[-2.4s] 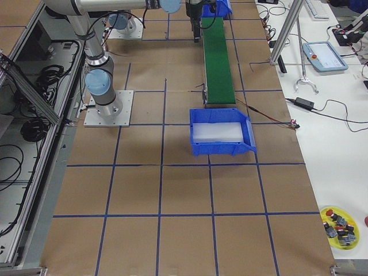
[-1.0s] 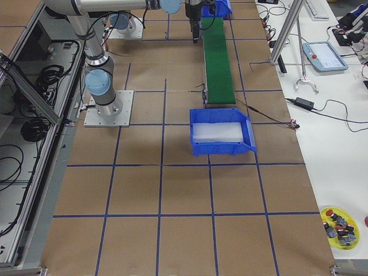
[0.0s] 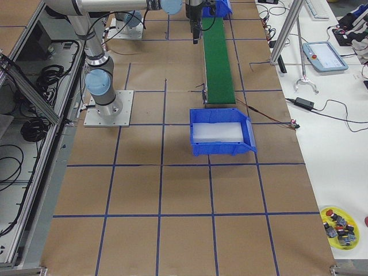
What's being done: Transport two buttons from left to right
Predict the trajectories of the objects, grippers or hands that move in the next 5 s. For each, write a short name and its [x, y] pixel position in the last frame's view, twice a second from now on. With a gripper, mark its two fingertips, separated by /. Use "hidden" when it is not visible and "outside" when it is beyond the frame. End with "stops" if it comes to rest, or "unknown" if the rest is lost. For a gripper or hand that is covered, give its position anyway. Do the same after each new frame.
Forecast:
robot's left gripper: outside outside outside [200, 2]/[200, 8] [200, 5]/[200, 11] [200, 7]/[201, 9] outside outside outside [212, 2]/[213, 5] [214, 22]/[215, 25]

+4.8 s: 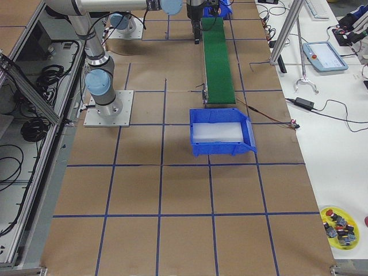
yellow-capped push button: [214, 12] [214, 24] [214, 27] [214, 30] [214, 33] [214, 35] [215, 37] [215, 39] [216, 42] [216, 44] [216, 47]
robot's left gripper: [214, 13]/[214, 16] [214, 27]/[214, 30] [214, 30]/[214, 33] [216, 20]/[216, 27] [216, 3]/[217, 9] outside/[217, 1] outside outside outside outside/[216, 3] [213, 2]/[214, 8]

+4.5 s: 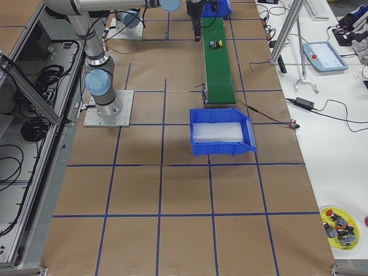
yellow-capped push button: [216, 44] [216, 46] [216, 49] [216, 51] [217, 53] [217, 56] [217, 58] [217, 61] [218, 63] [218, 66] [218, 69]
robot's left gripper: outside/[216, 2] [213, 2]/[214, 8] [211, 4]/[213, 9] [212, 4]/[213, 9] [212, 6]/[213, 9] [213, 1]/[214, 3] outside outside outside [209, 5]/[208, 8] [212, 17]/[211, 20]
robot's right gripper: [196, 31]/[197, 42] [196, 31]/[198, 41] [196, 31]/[198, 41] [195, 31]/[197, 41] [195, 31]/[197, 41] [195, 31]/[197, 41] [195, 31]/[197, 42] [195, 33]/[197, 43] [203, 38]/[205, 48] [210, 45]/[212, 56] [220, 56]/[222, 66]

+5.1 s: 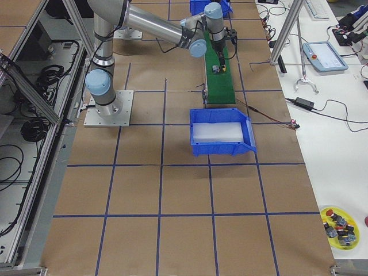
yellow-capped push button: [219, 69] [219, 72] [220, 74] [222, 74] [225, 74] [225, 92] [221, 118] [216, 124] [211, 130] [209, 133] [209, 133]
red-capped push button: hidden hidden hidden hidden hidden hidden [213, 35] [214, 37] [214, 40] [214, 42] [214, 43]
robot's left gripper: [212, 19]/[212, 22] [212, 25]/[212, 28] [215, 15]/[215, 22] [213, 3]/[213, 10] outside outside stops
robot's right gripper: [221, 57]/[223, 68] [222, 66]/[224, 76] [220, 71]/[222, 80] [219, 75]/[220, 80] [225, 74]/[225, 79] [229, 95]/[231, 101] [222, 117]/[223, 124] [217, 124]/[218, 131] [211, 130]/[212, 136] [211, 131]/[212, 138] [214, 124]/[217, 138]

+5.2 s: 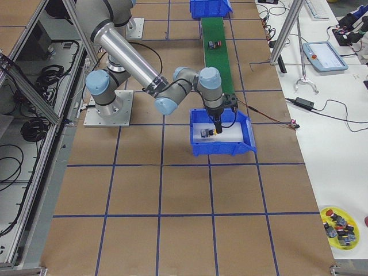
red-capped push button: [214, 44] [215, 46] [215, 49] [215, 51] [216, 53] [216, 56] [216, 58] [217, 60] [217, 63] [217, 65] [217, 67]
robot's right gripper: [217, 118]/[220, 133] [222, 92]/[223, 106] [216, 65]/[216, 78] [211, 54]/[212, 64] [211, 53]/[211, 63] [211, 54]/[211, 64] [211, 55]/[212, 65] [211, 56]/[212, 66] [212, 58]/[212, 69] [218, 62]/[218, 73] [218, 63]/[219, 74]

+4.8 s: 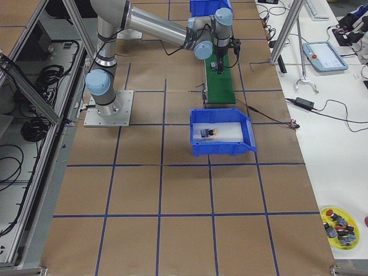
red-capped push button: [217, 66] [218, 68] [218, 71] [219, 73] [224, 74] [229, 78] [235, 96] [240, 114] [237, 124] [234, 129] [233, 132]
robot's right gripper: [219, 62]/[219, 74] [217, 63]/[218, 74] [216, 65]/[216, 76] [214, 69]/[215, 79] [215, 73]/[216, 79] [227, 75]/[227, 80] [238, 93]/[240, 99] [235, 114]/[237, 121] [231, 125]/[233, 131] [228, 129]/[230, 136] [226, 132]/[228, 139]

